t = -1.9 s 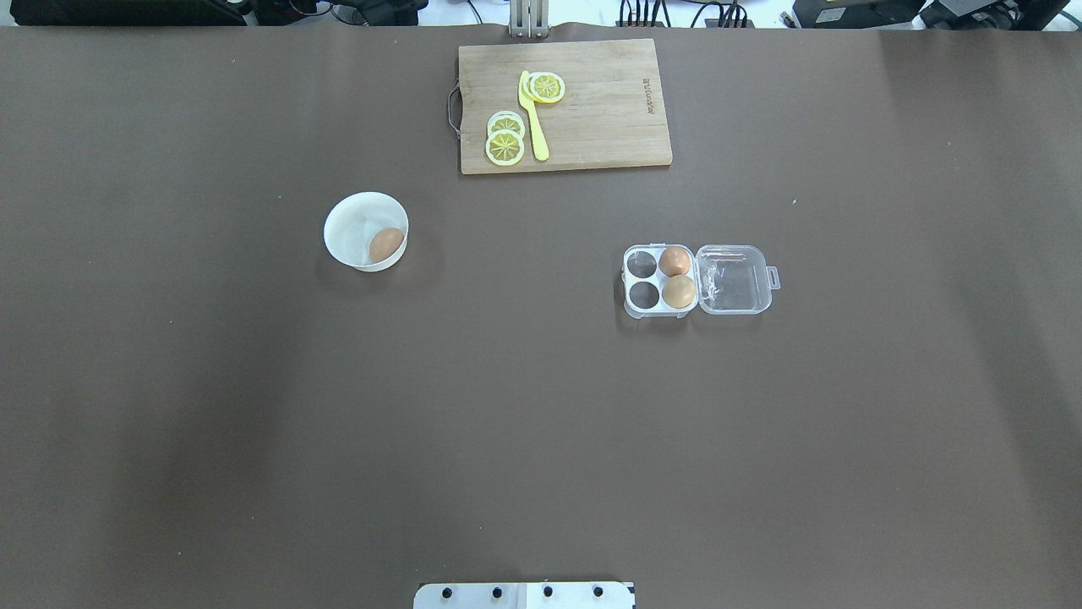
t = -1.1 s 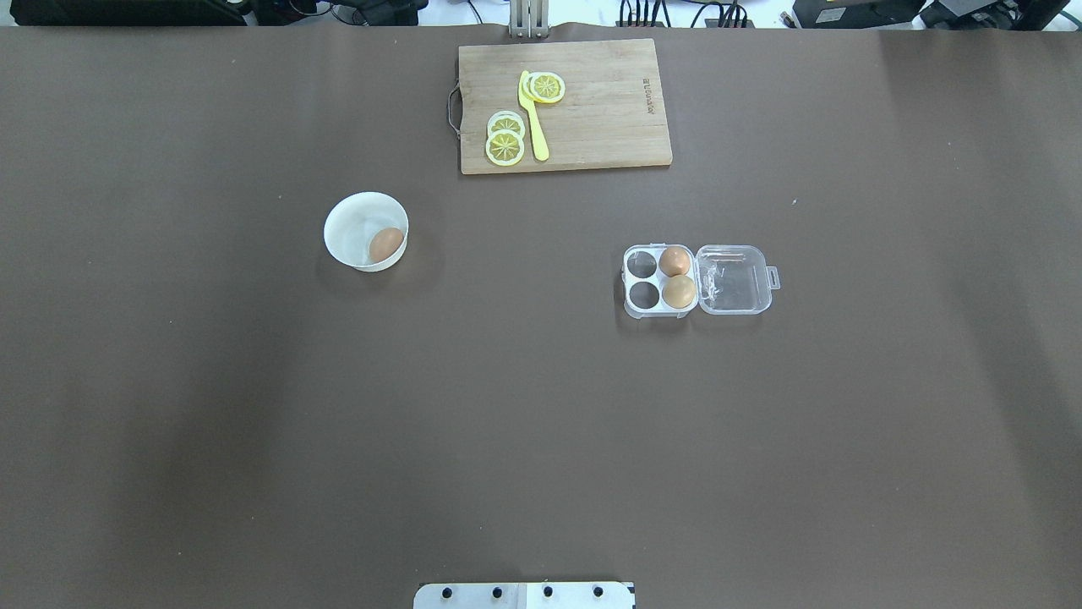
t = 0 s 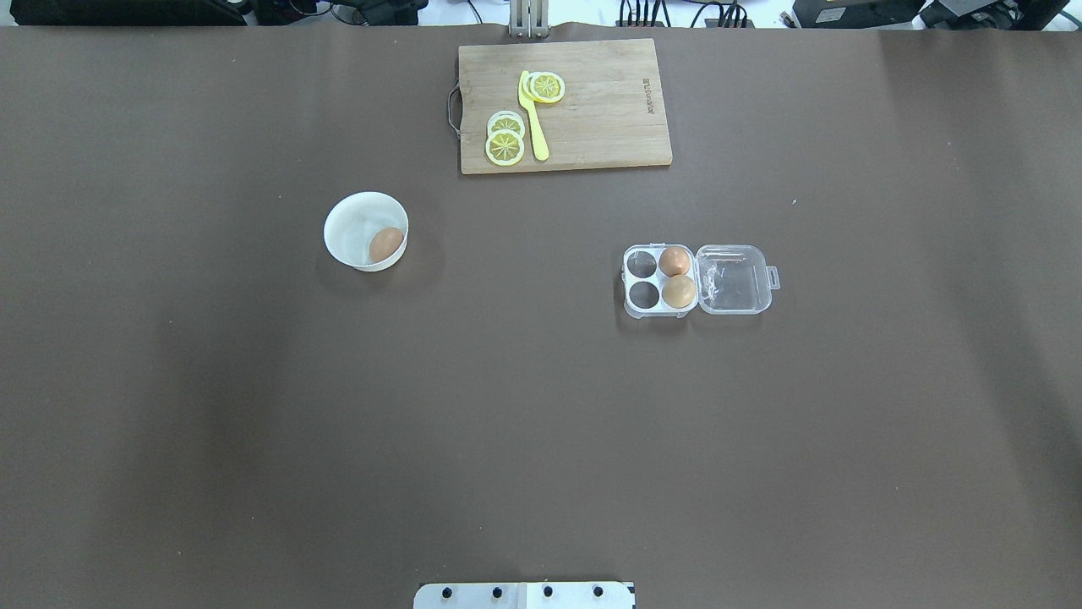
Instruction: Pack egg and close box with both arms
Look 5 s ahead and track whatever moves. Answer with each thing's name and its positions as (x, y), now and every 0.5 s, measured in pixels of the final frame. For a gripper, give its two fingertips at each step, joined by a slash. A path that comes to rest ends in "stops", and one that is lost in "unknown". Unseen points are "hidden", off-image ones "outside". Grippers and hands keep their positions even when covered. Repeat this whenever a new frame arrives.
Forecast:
robot's left gripper: outside (66, 125)/(104, 164) (189, 140)/(223, 174) (275, 160)/(311, 189) (343, 192)/(379, 221) (368, 212)/(396, 233) (374, 224)/(400, 245) (379, 232)/(405, 251) (381, 230)/(408, 250) (385, 235)/(410, 254) (389, 237)/(409, 252)
robot's right gripper: outside (1067, 232)/outside (956, 215)/(1024, 211) (873, 212)/(942, 212) (815, 211)/(884, 215) (807, 216)/(876, 219) stops

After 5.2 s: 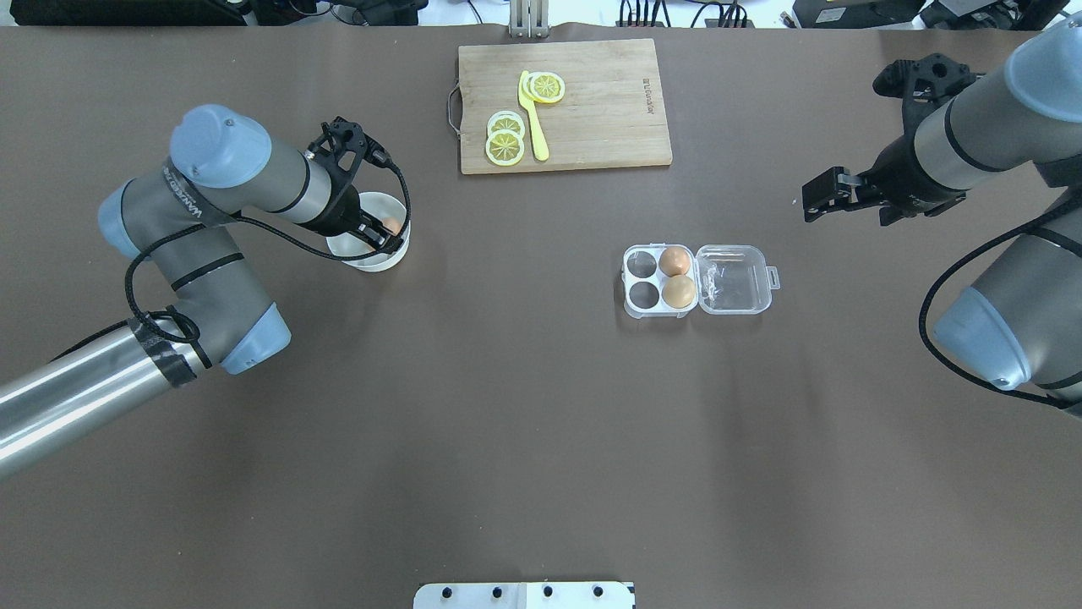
brown egg: (387, 233) (389, 194) (391, 186) (407, 189) (464, 207) (524, 215) (574, 223) (623, 245) (641, 259) (650, 268) (655, 271)
robot's left gripper: (387, 225)/(407, 240) (389, 193)/(409, 208) (394, 188)/(415, 202) (411, 183)/(434, 195) (465, 200)/(489, 210) (518, 213)/(544, 224) (563, 213)/(589, 225) (615, 236)/(642, 249) (630, 253)/(658, 267) (636, 263)/(664, 277) (641, 270)/(668, 285)
robot's right gripper: (807, 218)/(876, 220) (806, 217)/(875, 219) (815, 212)/(884, 212) (843, 207)/(913, 202) (860, 207)/(926, 203) (898, 206)/(962, 201) (929, 207)/(994, 203) (955, 213)/(1017, 210) (970, 221)/(1028, 219) stops

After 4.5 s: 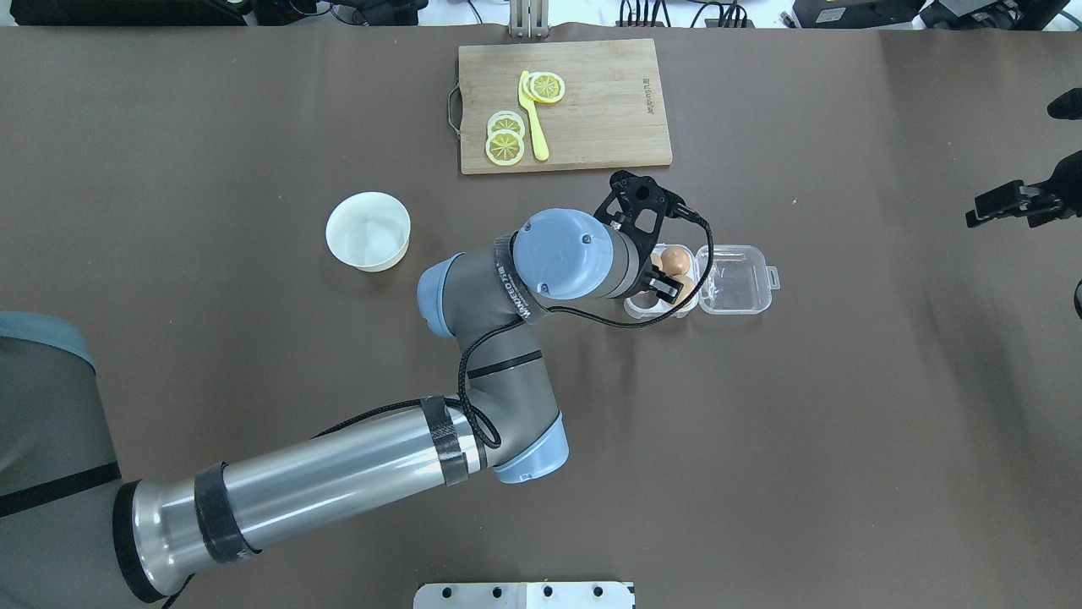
brown egg: (651, 269) (655, 272) (659, 274) (660, 273) (660, 271) (657, 264) (657, 264) (658, 271) (651, 284) (644, 294) (644, 294)
robot's left gripper: (637, 263)/(664, 278) (641, 271)/(668, 285) (646, 270)/(674, 285) (659, 263)/(687, 278) (660, 262)/(687, 278) (651, 251)/(676, 268) (650, 253)/(674, 271) (653, 261)/(677, 280) (652, 261)/(681, 283) (640, 255)/(688, 291) (631, 242)/(677, 275)

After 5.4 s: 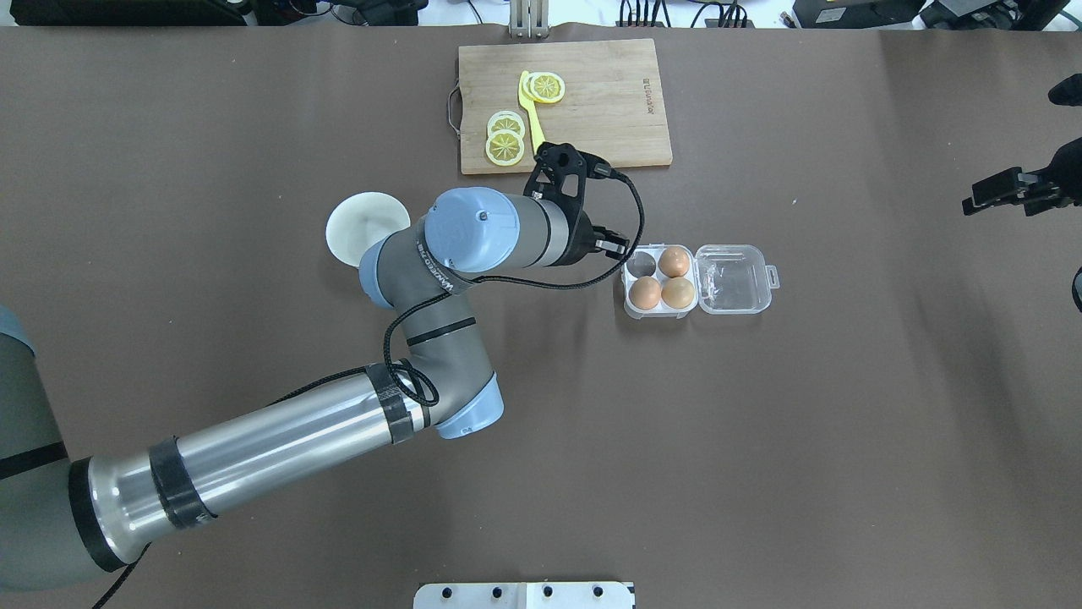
robot's left gripper: (608, 233)/(629, 241) (616, 271)/(616, 271) (623, 301)/(623, 301) (614, 277)/(614, 277) (617, 266)/(617, 266) (623, 266)/(623, 266) (625, 271)/(625, 271) stops
robot's right gripper: (969, 210)/(1027, 209) (964, 214)/(1021, 215) (945, 204)/(1000, 216) (919, 204)/(970, 220) (872, 227)/(916, 246) (833, 242)/(870, 260) (807, 257)/(833, 272) (787, 257)/(811, 271) (778, 261)/(799, 274) (771, 265)/(785, 274) (770, 267)/(782, 275)

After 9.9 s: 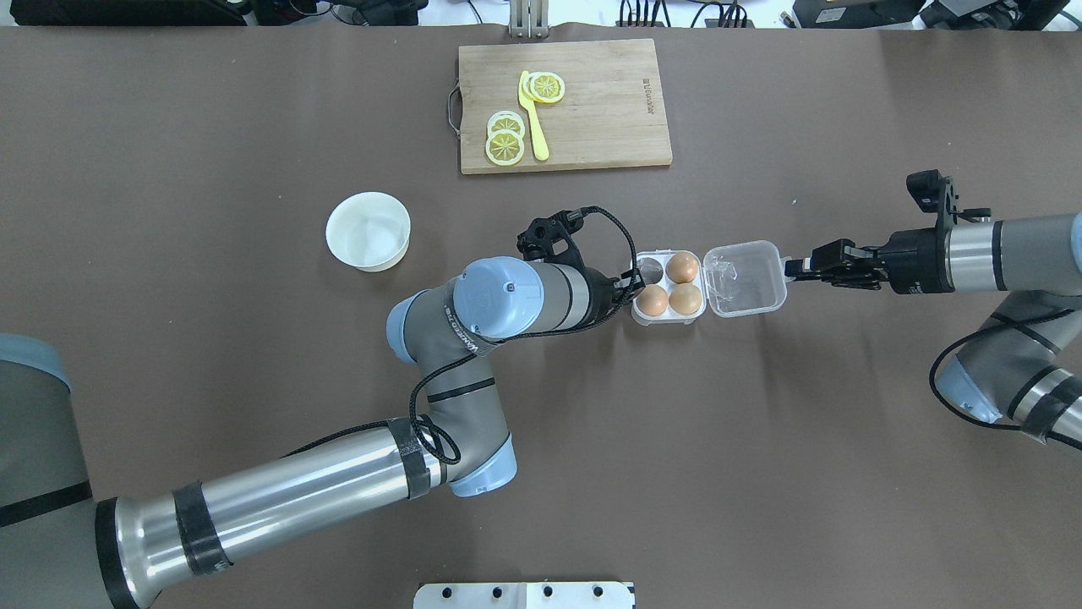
clear plastic egg box: (710, 283) (710, 281) (710, 280) (711, 278) (711, 275) (710, 274) (708, 271) (704, 269) (693, 266) (681, 266) (676, 264)
robot's right gripper: (786, 269)/(791, 272) (787, 268)/(791, 271) (792, 266)/(792, 266) (789, 259)/(789, 259) (782, 254)/(782, 254) (776, 251)/(777, 252) (767, 247)/(767, 247) (753, 243)/(753, 243) (727, 235)/(727, 236) (706, 242)/(706, 242) (678, 239)/(679, 240)

